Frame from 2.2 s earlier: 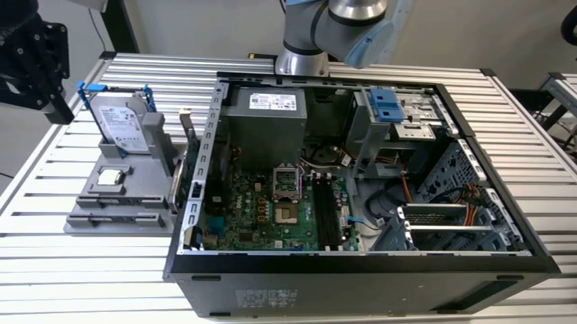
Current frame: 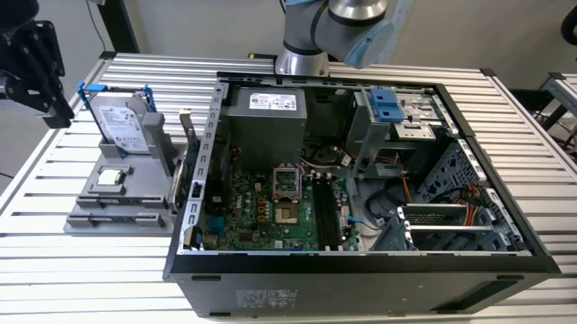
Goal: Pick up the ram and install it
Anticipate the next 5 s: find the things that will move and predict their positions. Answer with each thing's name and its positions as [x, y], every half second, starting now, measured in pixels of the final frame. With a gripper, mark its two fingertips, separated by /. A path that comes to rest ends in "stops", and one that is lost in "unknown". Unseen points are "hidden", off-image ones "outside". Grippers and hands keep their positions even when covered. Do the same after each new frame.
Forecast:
gripper: [67, 89]/[48, 138] [67, 89]/[48, 138] [67, 89]/[48, 139] [71, 93]/[49, 142] [74, 96]/[50, 145] [74, 96]/[50, 146] [76, 99]/[52, 149] [78, 103]/[55, 152] [78, 103]/[55, 153] [79, 104]/[56, 154] [81, 108]/[59, 157]

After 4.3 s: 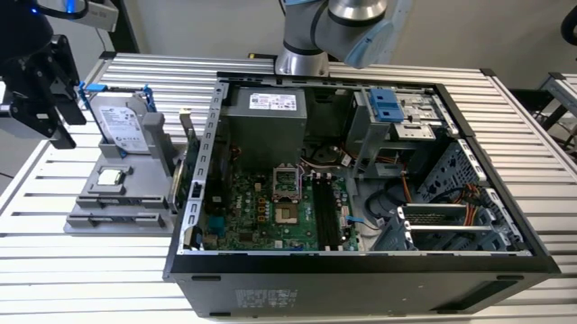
gripper: [79, 104]/[56, 153] [80, 106]/[58, 156] [82, 110]/[60, 159] [84, 113]/[62, 162] [86, 116]/[64, 165] [88, 119]/[66, 168] [92, 124]/[68, 172] [96, 128]/[70, 177] [98, 133]/[74, 181] [101, 138]/[77, 186] [103, 143]/[80, 192]

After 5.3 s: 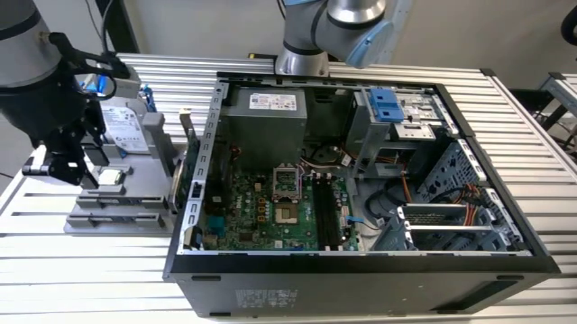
gripper: [103, 148]/[81, 196] [104, 149]/[81, 198] [104, 151]/[82, 200] [106, 156]/[85, 205] [108, 160]/[87, 209] [113, 170]/[93, 218] [115, 172]/[94, 220] [117, 176]/[97, 224] [121, 180]/[101, 227] [121, 185]/[101, 233] [124, 188]/[104, 236]

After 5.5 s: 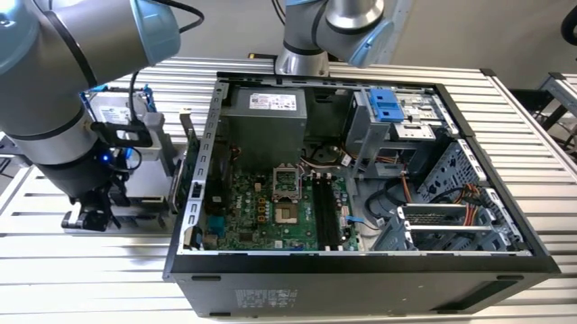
gripper: [126, 190]/[105, 238] [127, 193]/[107, 240] [127, 194]/[108, 241] [127, 194]/[108, 241] [127, 194]/[108, 241] [121, 220]/[121, 220] stops

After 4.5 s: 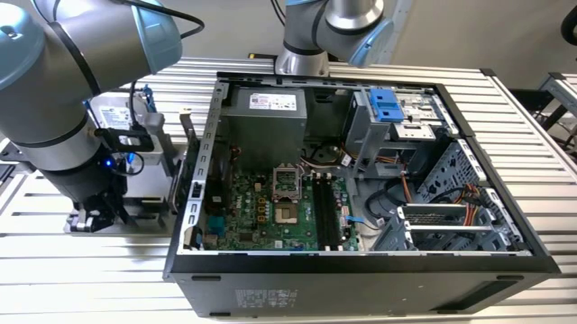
RAM stick: [114, 220] [111, 215] [107, 211] [103, 206] [99, 201] [95, 196] [93, 193] [93, 193] [88, 185] [83, 176] [77, 166]
gripper: [121, 220]/[121, 220] [119, 218]/[119, 218] [115, 213]/[115, 213] [112, 207]/[112, 207] [107, 200]/[107, 200] [104, 195]/[104, 195] [103, 193]/[103, 193] [103, 192]/[103, 192] [98, 185]/[98, 185] [94, 176]/[94, 176] [88, 167]/[88, 167]

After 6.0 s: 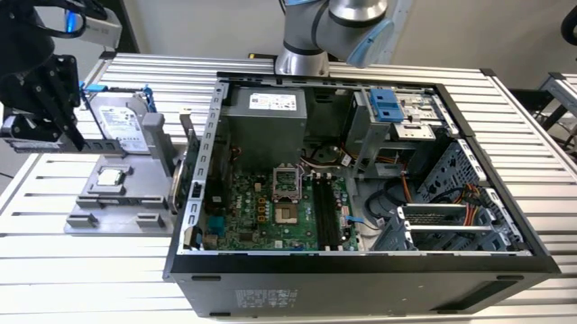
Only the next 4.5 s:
RAM stick: [66, 147] [61, 138] [57, 133] [56, 130] [57, 130] [68, 129] [81, 129] [94, 129] [108, 129] [123, 129]
gripper: [76, 146]/[76, 146] [70, 138]/[70, 138] [65, 130]/[65, 130] [64, 128]/[64, 128] [65, 128]/[65, 128] [75, 128]/[75, 128] [89, 129]/[89, 129] [103, 129]/[103, 129] [118, 129]/[118, 129] [133, 129]/[133, 129]

